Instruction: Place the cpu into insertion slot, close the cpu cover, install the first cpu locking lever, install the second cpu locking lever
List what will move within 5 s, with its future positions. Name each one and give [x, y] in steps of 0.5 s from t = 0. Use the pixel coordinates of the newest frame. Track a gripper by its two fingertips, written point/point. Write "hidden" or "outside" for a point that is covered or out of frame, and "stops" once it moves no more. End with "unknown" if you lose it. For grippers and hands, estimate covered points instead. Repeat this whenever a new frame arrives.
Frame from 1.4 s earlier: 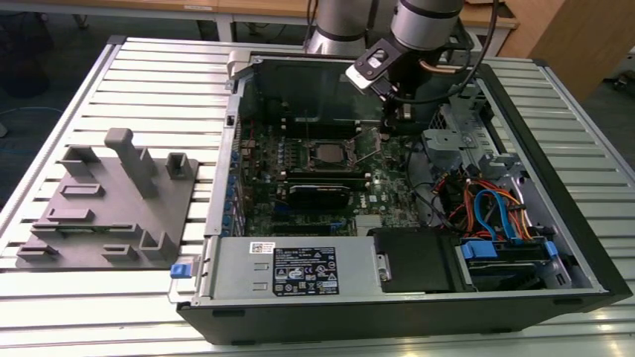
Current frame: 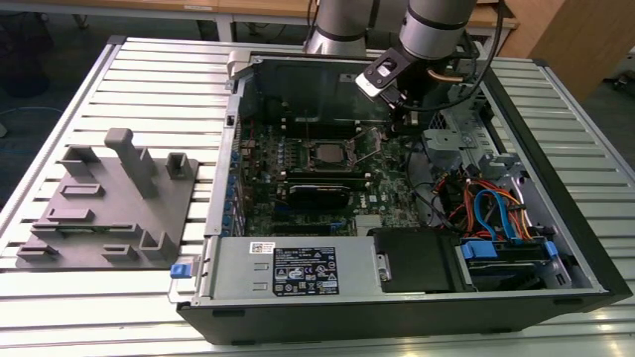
gripper: [390, 142]/[390, 142] [389, 144]/[389, 144] [387, 144]/[387, 144] [384, 143]/[384, 143] [384, 143]/[384, 143] [383, 143]/[383, 143] [381, 143]/[381, 143] [378, 143]/[378, 142] [375, 143]/[375, 142] stops

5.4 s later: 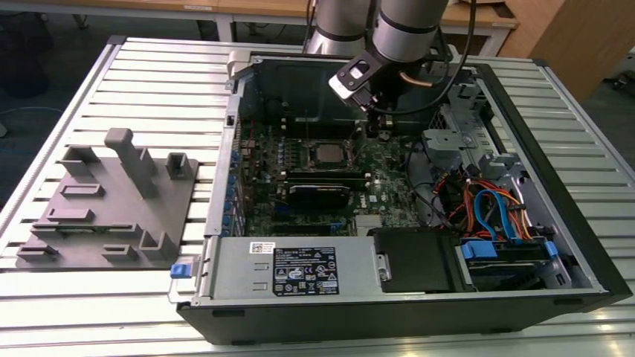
metal cpu cover: [358, 141] [357, 141] [357, 141] [355, 141] [354, 141] [353, 140] [352, 140] [351, 140] [349, 140] [346, 140] [343, 142]
gripper: [369, 143]/[369, 143] [368, 143]/[368, 143] [367, 143]/[367, 143] [365, 143]/[365, 143] [363, 143]/[363, 143] [362, 143]/[362, 143] [360, 143]/[360, 143] [358, 143]/[358, 143] [355, 143]/[355, 143] [350, 144]/[350, 144] [345, 145]/[345, 145]

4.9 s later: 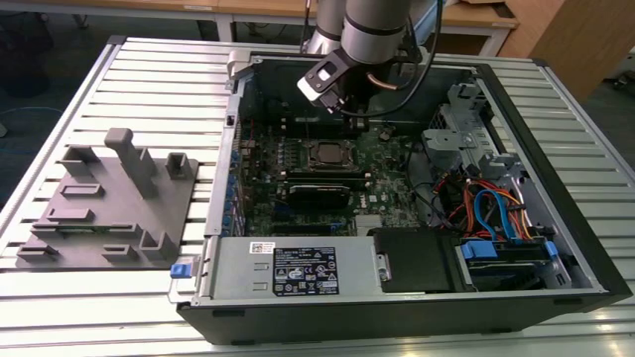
metal cpu cover: [344, 141] [337, 146] [333, 149] [331, 151] stops
gripper: [346, 145]/[346, 144] [340, 146]/[340, 146] [334, 148]/[334, 148] [329, 151]/[328, 150] [325, 152]/[325, 152] [322, 153]/[322, 153] [321, 155]/[321, 155] stops

